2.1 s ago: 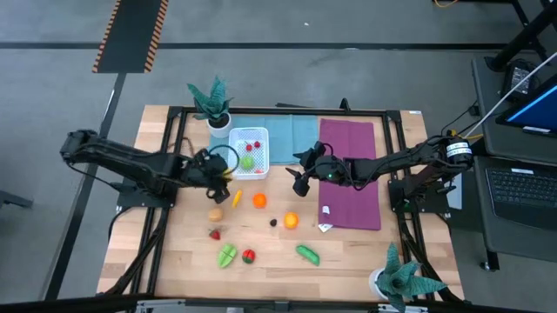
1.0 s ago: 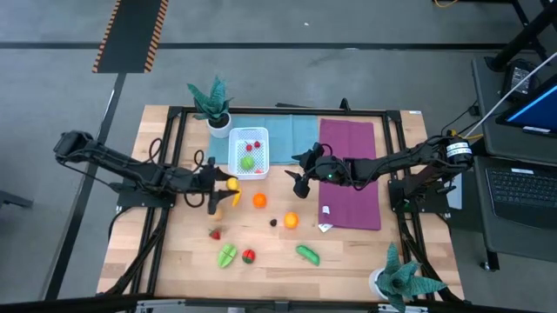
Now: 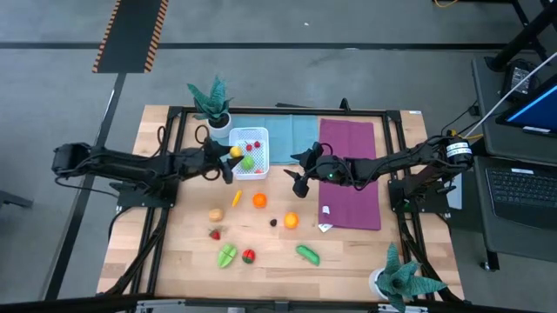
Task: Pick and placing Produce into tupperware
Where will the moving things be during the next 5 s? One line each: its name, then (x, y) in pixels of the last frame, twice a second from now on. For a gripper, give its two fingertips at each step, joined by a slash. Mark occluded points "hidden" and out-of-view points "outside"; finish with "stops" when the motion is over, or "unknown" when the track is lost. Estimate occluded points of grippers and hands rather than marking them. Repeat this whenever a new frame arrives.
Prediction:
yellow lemon: (235, 151) (244, 143) (245, 144) (246, 145) hidden hidden hidden hidden hidden hidden (240, 144)
robot's left gripper: (239, 148)/(244, 156) (245, 139)/(252, 147) (244, 141)/(250, 150) (244, 144)/(249, 152) (246, 146)/(251, 155) (243, 141)/(249, 150) (243, 141)/(249, 150) (246, 140)/(252, 151) (238, 170)/(240, 183) (224, 192)/(224, 206) (214, 209)/(214, 222)

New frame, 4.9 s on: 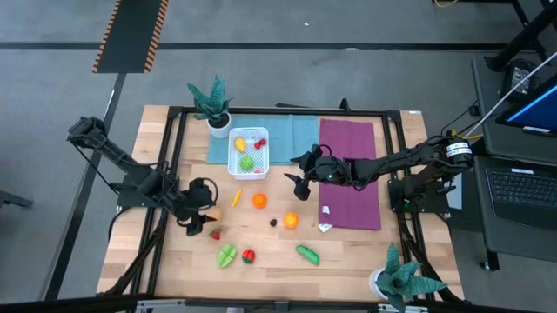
tan potato: (216, 215) hidden hidden hidden hidden hidden hidden hidden hidden hidden (224, 203)
robot's left gripper: (216, 206)/(216, 220) (212, 211)/(214, 226) (212, 212)/(215, 226) (216, 210)/(218, 224) (213, 207)/(217, 220) (213, 207)/(216, 220) (215, 207)/(217, 220) (215, 209)/(217, 219) (215, 209)/(217, 219) (219, 201)/(221, 212) (223, 196)/(224, 207)

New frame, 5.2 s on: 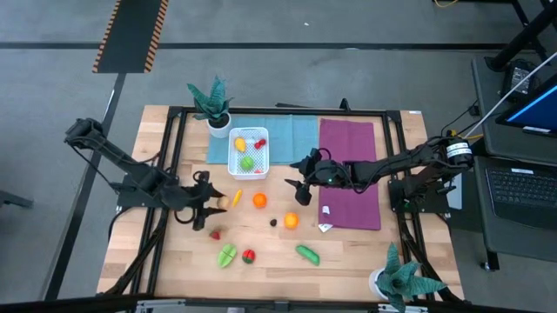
tan potato: (224, 203) (226, 188) (228, 174) (231, 159) (236, 155) (243, 153) (246, 157) (248, 162) (253, 163) (260, 164) (261, 164)
robot's left gripper: (228, 199)/(227, 210) (232, 198)/(230, 209) (235, 170)/(237, 180) (234, 155)/(237, 164) (237, 152)/(241, 161) (246, 151)/(249, 159) (245, 158)/(247, 167) (247, 160)/(248, 170) (248, 162)/(249, 171) (247, 159)/(249, 171) (248, 149)/(250, 162)

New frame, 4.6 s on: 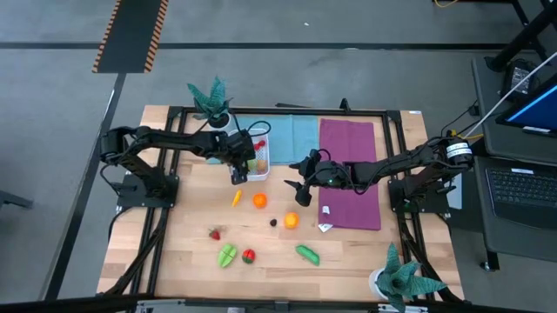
robot's left gripper: (247, 158)/(249, 171) (247, 144)/(249, 158) (229, 157)/(230, 172) (226, 173)/(227, 188) (222, 191)/(221, 207) (215, 214)/(208, 231) (221, 211)/(214, 226) (220, 198)/(214, 212) stops
robot's right gripper: (285, 181)/(290, 167) (285, 181)/(290, 167) (284, 182)/(289, 168) (288, 201)/(288, 186) (289, 207)/(290, 192) (289, 206)/(290, 192) (288, 206)/(289, 191) (288, 208)/(288, 192) (301, 200)/(300, 184) (315, 221)/(313, 205) (310, 227)/(308, 211)

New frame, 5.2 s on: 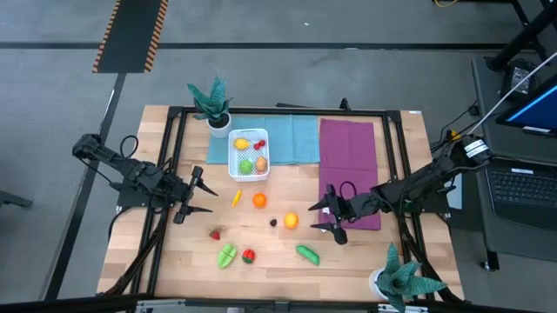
light orange round fruit: (291, 220) (291, 220) (291, 220) (291, 220) (291, 221) (290, 222) (290, 222) (290, 221) (285, 217) (281, 213) (268, 203)
robot's right gripper: (311, 227)/(308, 211) (309, 222)/(308, 206) (309, 221)/(309, 201) (304, 227)/(304, 207) (295, 233)/(294, 214) (285, 235)/(284, 215) (286, 234)/(286, 215) (286, 232)/(286, 214) (285, 230)/(286, 216) (278, 222)/(279, 209) (263, 212)/(264, 198)

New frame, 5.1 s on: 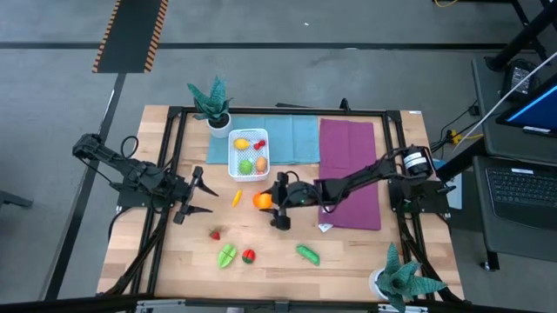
light orange round fruit: (265, 201) (260, 188) stops
robot's left gripper: (219, 197)/(213, 211) (223, 184)/(221, 199) (226, 177)/(226, 190) (232, 175)/(233, 184) (240, 177)/(241, 183) (248, 177)/(249, 182) (254, 179)/(256, 183) (254, 179)/(256, 182) (254, 177)/(256, 181) (253, 168)/(255, 172) (254, 177)/(254, 180)
robot's right gripper: (261, 210)/(261, 195) (254, 197)/(254, 183) (253, 191)/(253, 177) (252, 190)/(251, 176) (252, 190)/(251, 175) (252, 190)/(251, 175) (255, 193)/(253, 178) (255, 194)/(253, 180) (255, 194)/(253, 179) (255, 198)/(253, 183) (254, 193)/(253, 178)

